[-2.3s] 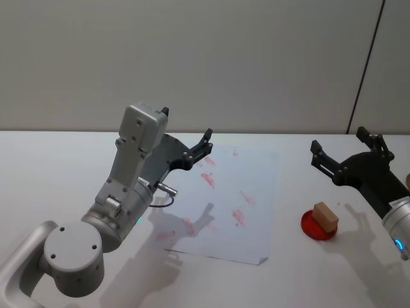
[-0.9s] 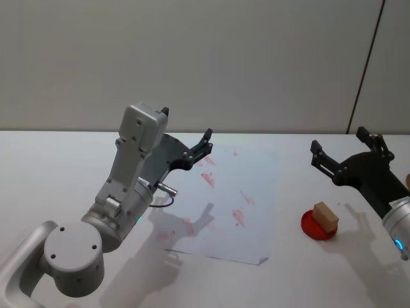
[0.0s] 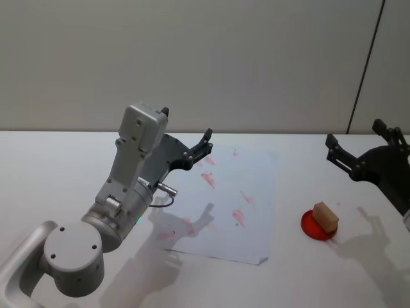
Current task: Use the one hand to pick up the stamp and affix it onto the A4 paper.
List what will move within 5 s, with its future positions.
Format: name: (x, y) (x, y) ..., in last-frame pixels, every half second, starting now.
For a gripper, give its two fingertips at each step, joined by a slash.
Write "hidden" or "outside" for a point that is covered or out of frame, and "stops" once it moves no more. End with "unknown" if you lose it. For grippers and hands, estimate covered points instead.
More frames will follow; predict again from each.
wooden block stamp: (325, 218) (325, 218) (325, 218) (325, 218) (325, 218) (325, 218) (325, 218) (322, 212) (314, 198) (286, 192) (259, 185)
robot's right gripper: (328, 142)/(372, 127) (334, 161)/(377, 145) (334, 197)/(374, 180) (321, 214)/(359, 196) (310, 220)/(346, 202) (304, 222)/(336, 206) (309, 220)/(326, 211) (314, 217)/(322, 212) (303, 188)/(312, 184) (262, 166)/(270, 161) (242, 175)/(249, 170)

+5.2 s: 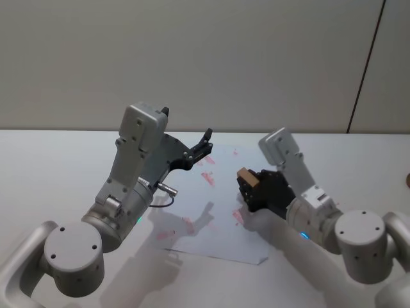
wooden block stamp: (249, 183) (243, 194) (245, 197) (249, 192) (259, 163) (284, 138) (315, 159) (332, 185) (331, 196) (325, 204) (325, 210)
white A4 paper with red marks: (219, 200) (218, 199) (218, 200) (223, 194) stops
robot's right gripper: (240, 183)/(247, 177) (236, 196)/(243, 191) (238, 200)/(245, 195) (242, 199)/(250, 195) (246, 155)/(254, 151) (272, 129)/(281, 126) (306, 161)/(315, 158) (323, 188)/(332, 184) (320, 196)/(328, 192) (313, 206)/(321, 202) (315, 213)/(324, 209)

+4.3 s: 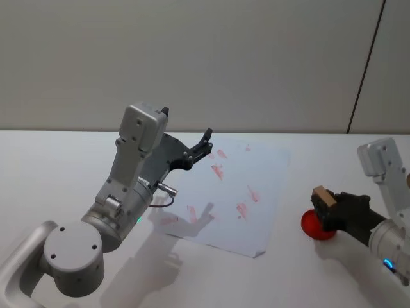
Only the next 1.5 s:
wooden block stamp: (325, 201) (325, 207) (325, 213) (325, 219)
robot's right gripper: (314, 202)/(323, 198) (315, 211)/(323, 207) (316, 215)/(324, 211) (308, 218)/(330, 209)

